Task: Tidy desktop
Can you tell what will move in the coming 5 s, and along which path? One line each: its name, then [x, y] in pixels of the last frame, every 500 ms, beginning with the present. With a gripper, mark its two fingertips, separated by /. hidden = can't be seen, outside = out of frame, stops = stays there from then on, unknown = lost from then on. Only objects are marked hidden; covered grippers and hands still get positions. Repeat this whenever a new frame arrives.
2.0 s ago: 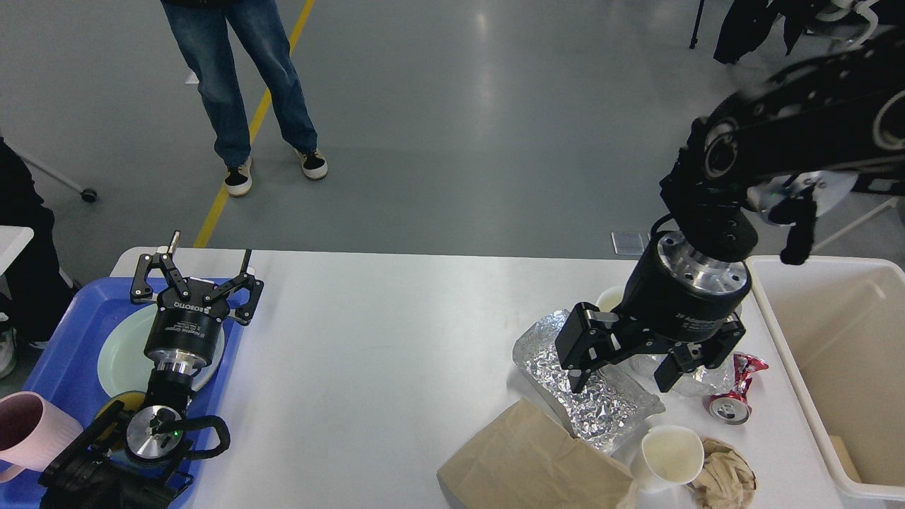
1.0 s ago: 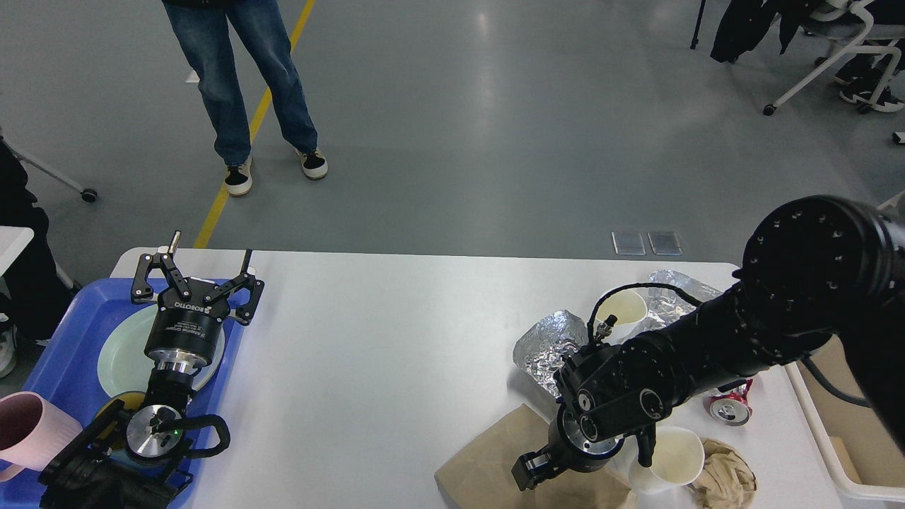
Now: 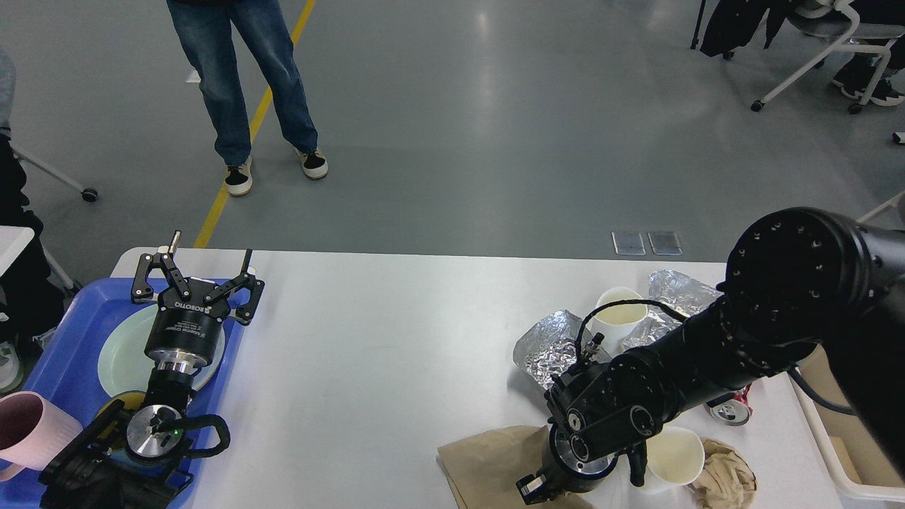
brown paper bag: [520, 489] [520, 460] [601, 325] [699, 278] [845, 308] [878, 372] [866, 383] [861, 402] [858, 434] [858, 444] [858, 444]
robot's right gripper: [543, 485]/[543, 485] [542, 452]/[542, 452] [609, 300]/[609, 300] [770, 236]/[770, 236] outside outside [894, 421]/[894, 421] [854, 425]/[884, 449] [846, 408]/[901, 451] [860, 358]/outside [777, 260]/[851, 287]

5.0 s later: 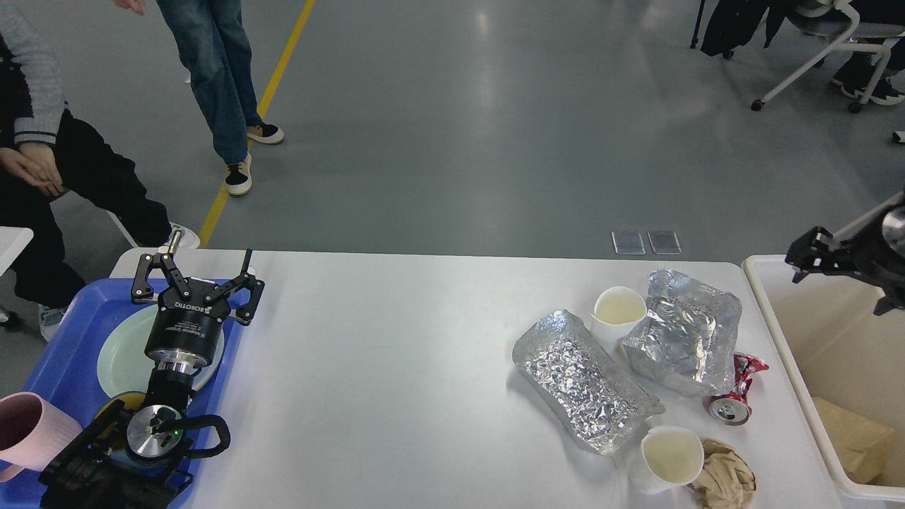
long crinkled foil sheet: [584, 382] [584, 382] [584, 382] [584, 382] [584, 382] [584, 382] [585, 393] [570, 378] [650, 315] [776, 251] [851, 241]
white paper cup: [667, 460] [667, 460] [667, 460] [667, 460] [667, 460] [667, 460] [669, 481] [669, 498] stops
white paper cup: [618, 317] [618, 317] [618, 317] [618, 317] [618, 317] [618, 317] [633, 307] [633, 301] hidden [633, 301] [633, 301]
robot's right gripper: [789, 268]/[862, 296] [645, 261]/[733, 270] [599, 288]/[679, 293] [551, 372]/[610, 365] [527, 403]/[578, 397] [536, 404]/[563, 402] [550, 408]/[550, 408] [529, 393]/[529, 393] [570, 333]/[570, 333] [700, 251]/[700, 251] [781, 231]/[781, 231]

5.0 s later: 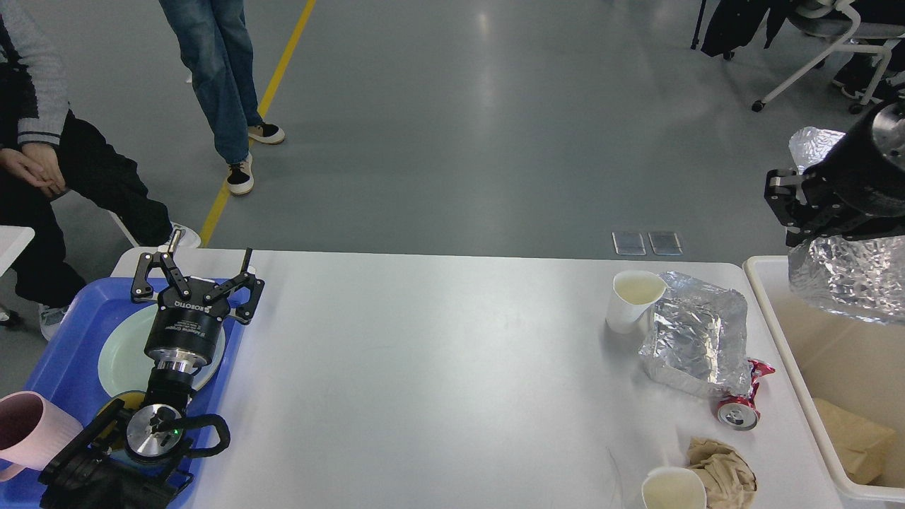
long crinkled foil sheet: [853, 240] [899, 339] [894, 325] [887, 361] [881, 362] hidden hidden hidden hidden hidden hidden
robot's right gripper: [783, 231]/[783, 231] [884, 304]/[884, 304] [866, 349]/[866, 349] [850, 380]/[850, 380] [824, 362]/[884, 396] [827, 355]/[886, 389] [792, 307]/[851, 339] [699, 256]/[774, 273] [660, 301]/[753, 310] [645, 331]/[728, 337] [630, 405]/[704, 417]

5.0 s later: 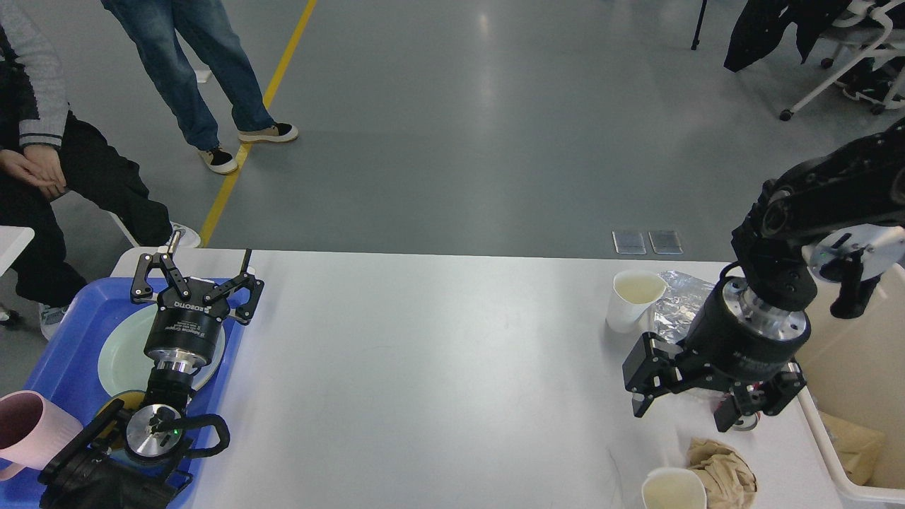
white paper cup: [669, 498] [669, 498] [669, 498] hidden hidden hidden [764, 307] [864, 311] [902, 373] hidden hidden
robot's right gripper: [631, 406]/[704, 419] [614, 467]/[678, 487] [615, 479]/[664, 495] [623, 501]/[623, 501] [617, 497]/[617, 497] [652, 368]/[652, 368] [704, 289]/[704, 289] [850, 291]/[850, 291] [898, 349]/[898, 349] [866, 410]/[866, 410] [828, 394]/[888, 429]

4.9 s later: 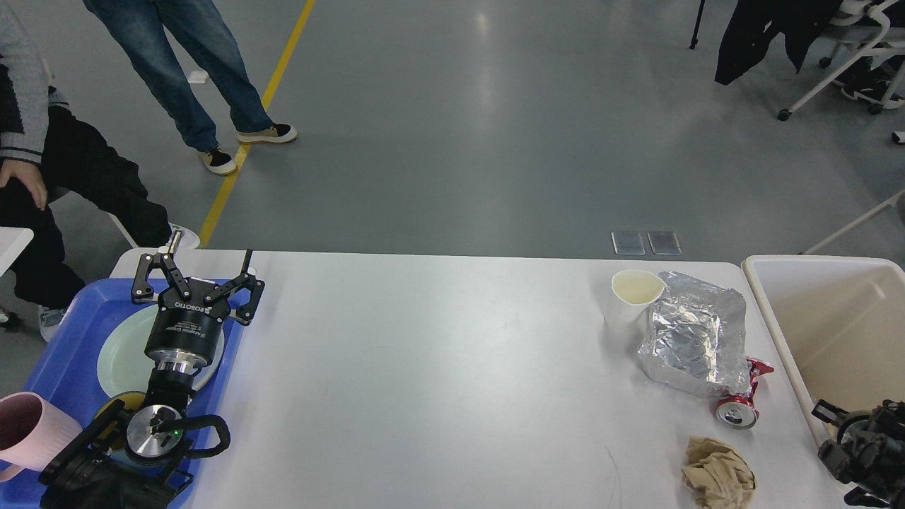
robot's right gripper: [832, 400]/[893, 436] [825, 388]/[885, 424] [809, 327]/[868, 362] [702, 269]/[774, 286] [628, 282]/[713, 289] [623, 269]/[704, 278] [616, 233]/[687, 245] [628, 258]/[685, 271] [643, 276]/[696, 293] [640, 293]/[668, 304] [657, 306]/[657, 306]

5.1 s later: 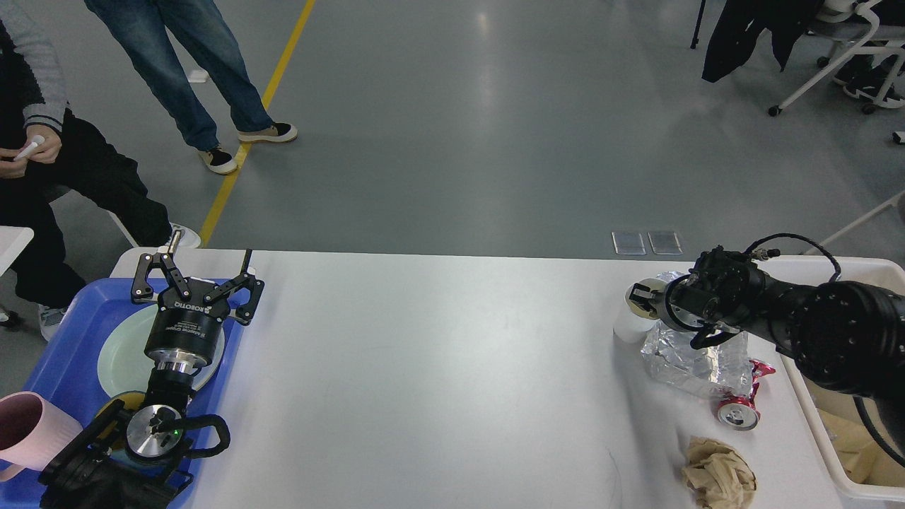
white paper cup: [642, 310] [641, 303] [652, 286] [707, 287] [785, 282] [880, 300] [861, 373] [849, 412] [838, 430] hidden hidden
robot's right gripper: [656, 305]/[656, 305] [653, 290]/[653, 290] [665, 275]/[665, 275] [690, 293]/[690, 293] [824, 239]/[824, 239] outside [898, 385]/[898, 385] [866, 403]/[868, 405] [860, 381]/outside [849, 335]/[902, 377] [749, 238]/[816, 264]

